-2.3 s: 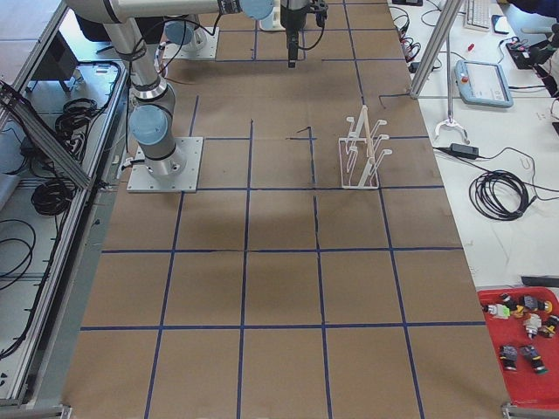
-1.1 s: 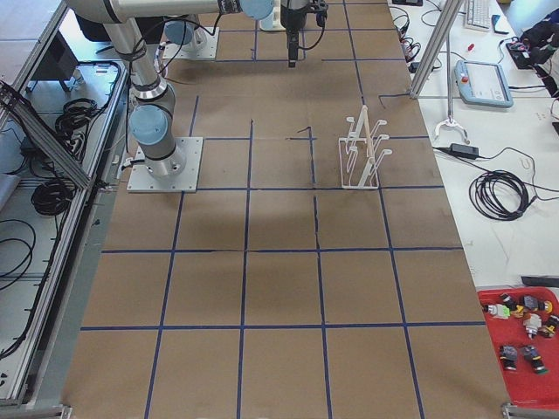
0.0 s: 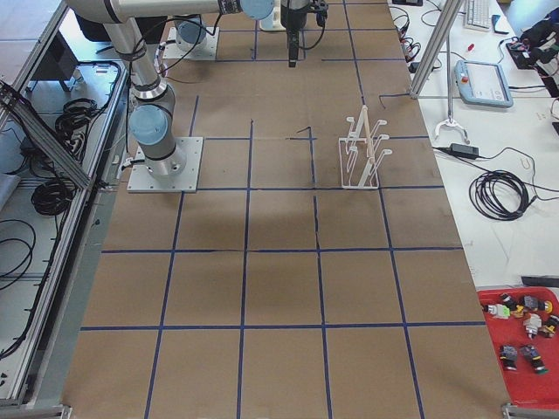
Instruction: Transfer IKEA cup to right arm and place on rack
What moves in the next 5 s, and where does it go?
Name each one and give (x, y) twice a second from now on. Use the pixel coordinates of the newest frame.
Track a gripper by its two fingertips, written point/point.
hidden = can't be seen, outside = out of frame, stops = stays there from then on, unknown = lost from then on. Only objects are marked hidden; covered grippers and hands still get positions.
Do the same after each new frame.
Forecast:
robot's left gripper: outside outside outside/(302, 8) (300, 11)/(299, 20) (297, 13)/(297, 22) (295, 14)/(296, 22) (296, 17)/(296, 20) (302, 8)/(302, 9) outside outside outside
robot's right gripper: (291, 50)/(292, 67) (292, 49)/(292, 67) (292, 49)/(293, 66) (292, 49)/(293, 66) (292, 49)/(292, 67) (292, 50)/(293, 67) (292, 50)/(293, 67) (293, 51)/(294, 68) (299, 48)/(300, 66) (316, 35)/(315, 56) (325, 25)/(323, 50)

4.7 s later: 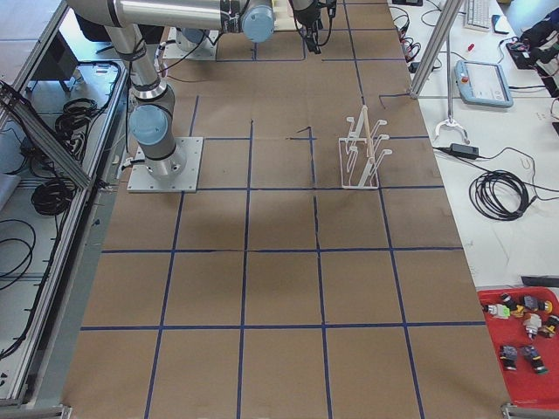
white cup: hidden hidden hidden (332, 4) (323, 10) (316, 15) stops
robot's left gripper: outside outside outside (324, 1)/(323, 1) (309, 13)/(308, 13) stops
robot's right gripper: (320, 32)/(318, 53) (324, 24)/(321, 49) (317, 15)/(311, 42) (313, 15)/(304, 39) (314, 16)/(304, 39) (312, 21)/(301, 42) (312, 21)/(300, 41) (319, 18)/(306, 37) (325, 13)/(312, 32) stops

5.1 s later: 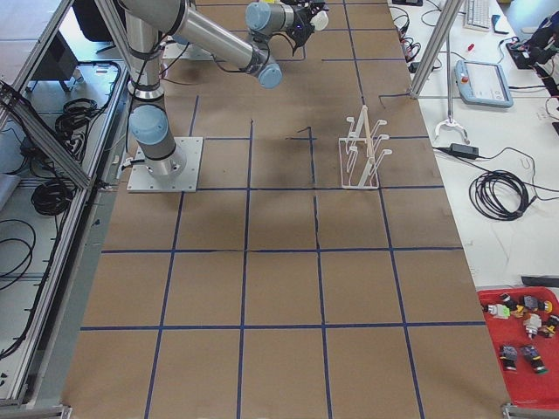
white cup: (318, 18) (318, 18) (318, 18) (319, 18) (320, 18) (333, 29) (348, 45) (364, 62) (377, 82) (390, 101) (388, 108)
robot's left gripper: (308, 14)/(308, 14) (308, 14)/(308, 14) (308, 14)/(308, 14) (314, 12)/(306, 13) (320, 4)/(302, 5) outside outside outside/(328, 3) outside outside outside
robot's right gripper: (328, 12)/(315, 31) (327, 12)/(316, 28) (327, 13)/(318, 27) (327, 13)/(318, 27) (330, 11)/(321, 26) (344, 19)/(336, 35) (359, 36)/(356, 56) (376, 60)/(376, 78) (394, 74)/(396, 88) (397, 92)/(400, 106) (395, 101)/(397, 115)

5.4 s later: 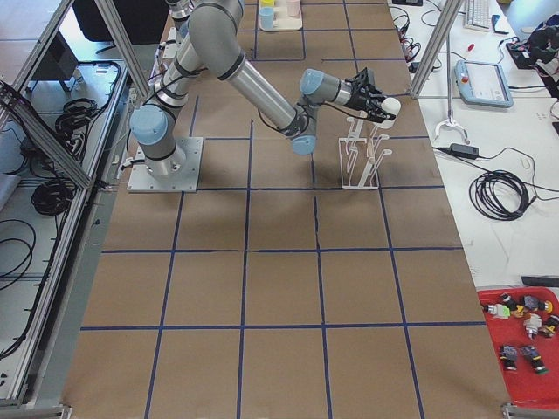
white cup: (387, 113) (384, 120) (380, 128) (378, 132) stops
robot's left gripper: outside outside outside/(264, 5) (265, 9)/(266, 18) (266, 14)/(267, 23) (267, 16)/(267, 24) (269, 17)/(269, 18) (279, 1)/(279, 1) outside outside outside
robot's right gripper: (393, 105)/(395, 119) (388, 106)/(390, 123) (389, 97)/(392, 116) (388, 73)/(391, 94) (378, 48)/(382, 71) (369, 38)/(371, 64) (363, 32)/(361, 60) (361, 27)/(354, 54) (352, 17)/(342, 41) (345, 19)/(334, 41) (345, 20)/(334, 42)

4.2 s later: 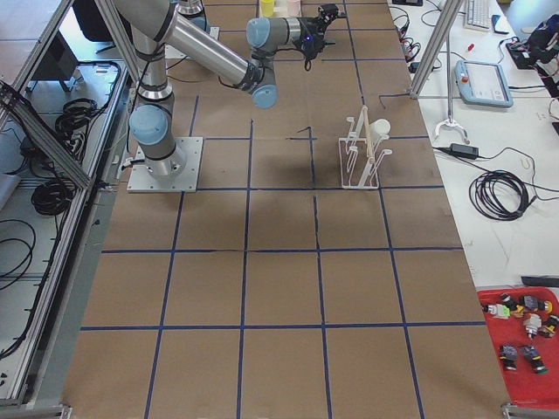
light blue cup: hidden hidden hidden (341, 0) (333, 5) (322, 13) stops
robot's left gripper: outside outside outside outside (319, 2)/(318, 2) (311, 12)/(311, 12) stops
robot's right gripper: (346, 18)/(336, 41) (345, 20)/(334, 42) (343, 18)/(332, 40) (340, 15)/(328, 37) (339, 17)/(327, 38) (334, 15)/(322, 36) (330, 17)/(317, 37) (328, 15)/(314, 34) (329, 12)/(315, 31) (330, 8)/(317, 27) (329, 8)/(317, 26)

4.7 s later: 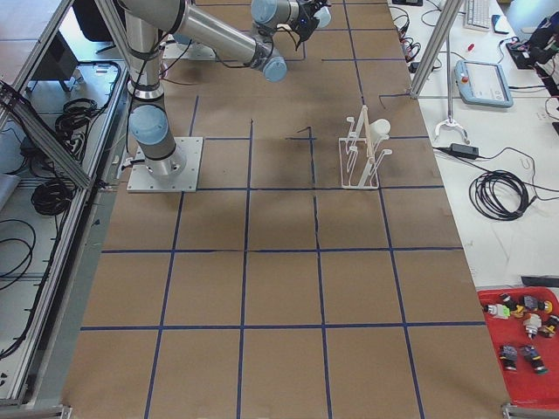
light blue cup: (321, 16) (321, 16) (321, 16) (321, 16) (328, 17) (338, 20) (356, 40) (373, 63) (387, 90) (391, 107) (394, 123)
robot's left gripper: (311, 13)/(310, 13) (311, 12)/(310, 12) (311, 11)/(310, 12) (315, 10)/(307, 12) (319, 5)/(301, 8) outside outside outside outside outside outside
robot's right gripper: (330, 8)/(317, 26) (329, 9)/(317, 26) (329, 10)/(319, 24) (328, 10)/(318, 24) (330, 9)/(320, 23) (347, 14)/(337, 30) (367, 34)/(360, 53) (380, 56)/(378, 76) (394, 81)/(396, 99) (405, 109)/(409, 124) (411, 130)/(415, 145)

